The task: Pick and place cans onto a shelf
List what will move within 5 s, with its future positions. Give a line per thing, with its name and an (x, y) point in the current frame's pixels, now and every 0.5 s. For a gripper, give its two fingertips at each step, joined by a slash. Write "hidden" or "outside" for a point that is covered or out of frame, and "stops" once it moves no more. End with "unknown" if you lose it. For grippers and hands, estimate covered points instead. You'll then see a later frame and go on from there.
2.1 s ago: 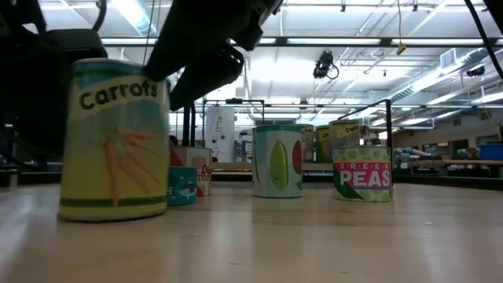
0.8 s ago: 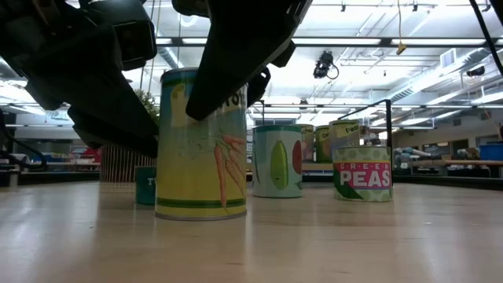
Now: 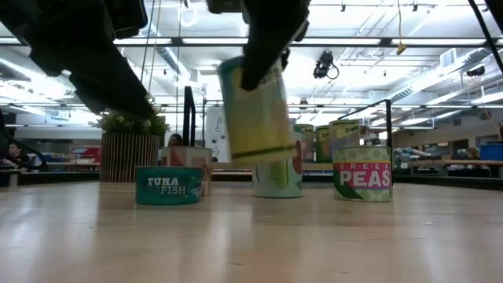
yellow carrots can: (256, 110) (281, 102) (295, 83) (304, 108) (313, 133) (315, 139) stops
white vegetable can with teal rim: (277, 162) (288, 164) (301, 164) stops
robot's left gripper: (150, 115)/(144, 96) (159, 114)/(157, 96) (165, 116)/(165, 98) (175, 119)/(179, 103) (176, 120)/(179, 104) (176, 120)/(179, 104) (176, 120)/(179, 104) (170, 123)/(173, 105) (153, 107)/(152, 90) (131, 121)/(127, 109) (138, 121)/(136, 110)
robot's right gripper: (245, 92)/(246, 107) (272, 91)/(277, 97) (287, 72)/(294, 81) (293, 113)/(301, 116) (304, 131)/(313, 134) (301, 123)/(308, 120) (307, 126)/(311, 119) (297, 112)/(303, 107) (274, 74)/(284, 83) (296, 85)/(306, 101) (336, 113)/(341, 126)

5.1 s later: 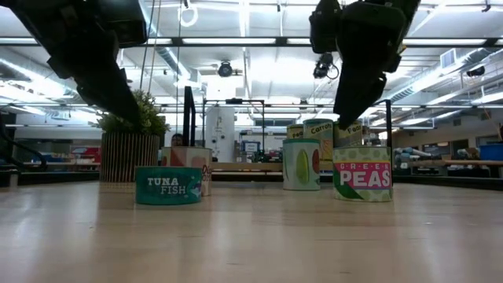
green peas can: (362, 174) (362, 174) (362, 174) (360, 161) (324, 114) (291, 111) (279, 126) (277, 135) (287, 146) (293, 149) (294, 149)
robot's left gripper: (139, 120)/(137, 110) (139, 120)/(138, 109) (140, 120)/(139, 109) (142, 119)/(142, 108) (150, 114)/(150, 104) (150, 114)/(151, 104) (156, 115)/(159, 105) stops
robot's right gripper: (336, 116)/(341, 130) (355, 143)/(345, 147) (363, 160)/(349, 161) (352, 158)/(345, 157) (322, 103)/(319, 104) (284, 111)/(290, 111) (277, 116)/(281, 116) (271, 133)/(272, 132) (291, 144)/(286, 142) (284, 136)/(279, 130) (301, 141)/(291, 131)

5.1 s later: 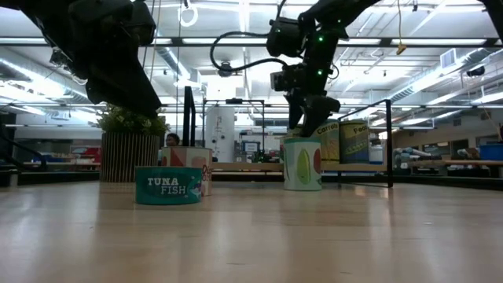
red and white diced tomatoes can: (189, 171) (189, 171) (207, 172) (229, 172) (244, 173) (244, 173) (245, 173) (245, 173) (246, 159) (248, 135) (253, 123)
robot's left gripper: (155, 116)/(159, 106) (143, 125)/(146, 116) (137, 174)/(141, 176) (204, 162)/(211, 160) (184, 145)/(189, 139) (151, 109)/(154, 98) (142, 81)/(145, 65) (142, 76)/(144, 60) (138, 80)/(141, 65) (141, 78)/(143, 62) (142, 78)/(145, 62)
robot's right gripper: (303, 140)/(291, 129) (250, 86)/(251, 92) (233, 82)/(240, 95) (257, 96)/(261, 106) (272, 108)/(255, 116) (258, 98)/(237, 106) (224, 109)/(203, 115) (257, 155)/(221, 151) (263, 174)/(231, 168) (242, 120)/(230, 122) (253, 121)/(251, 121)

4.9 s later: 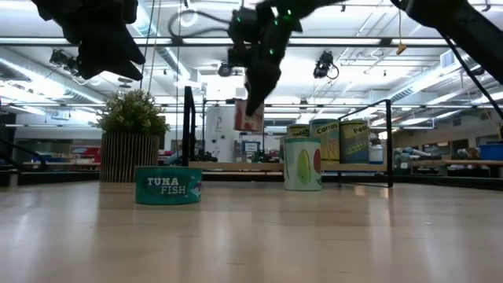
red and white diced tomatoes can: (249, 116) (263, 138) (271, 152) (271, 152) (276, 152) (276, 152) (276, 152) (275, 152) (275, 152) (281, 151) (281, 151)
robot's right gripper: (247, 114)/(246, 116) (263, 146)/(260, 142) (273, 148)/(269, 142) (248, 139)/(251, 131) (266, 145)/(268, 137) (254, 136)/(260, 133) (257, 138)/(269, 138) (268, 141)/(279, 141) (260, 139)/(274, 137) (276, 147)/(286, 142) (274, 135)/(283, 129)

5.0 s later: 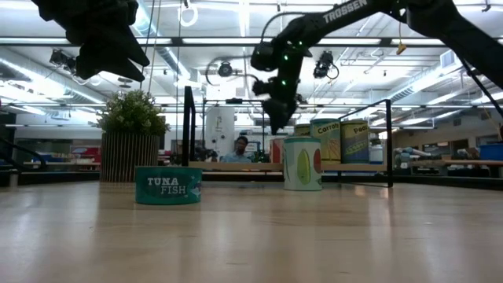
white vegetable can with teal rim: (303, 164) (303, 164) (303, 164) (303, 164) (303, 164) (303, 164) (306, 164) (310, 164) (307, 158) (283, 124) (270, 128)
robot's left gripper: (144, 79)/(149, 64) (144, 79)/(149, 64) (144, 79)/(149, 64) (129, 77)/(129, 59) (125, 76)/(121, 58) (114, 73)/(110, 53) (117, 73)/(116, 53) (120, 73)/(118, 54) (120, 73)/(118, 54) (122, 73)/(121, 55) (125, 70)/(124, 51)
robot's right gripper: (274, 135)/(283, 129) (267, 143)/(274, 137) (262, 135)/(271, 127) (243, 116)/(248, 123) (299, 128)/(288, 137) (290, 107)/(272, 115) (300, 136)/(279, 138) (320, 163)/(297, 159) (314, 163)/(300, 161) (276, 121)/(276, 124) (262, 127)/(268, 129)

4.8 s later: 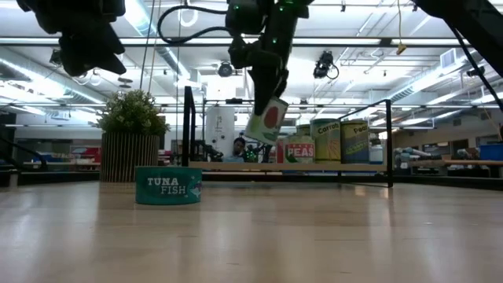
white vegetable can with teal rim: (266, 120) (275, 140) stops
robot's right gripper: (258, 115)/(263, 117) (265, 135)/(272, 136) (262, 135)/(270, 135) (258, 124)/(269, 125) (280, 125)/(291, 123) (270, 129)/(273, 129) (267, 130)/(281, 133) (268, 126)/(291, 127) (268, 122)/(265, 122) (266, 128)/(258, 125) (275, 139)/(267, 138)

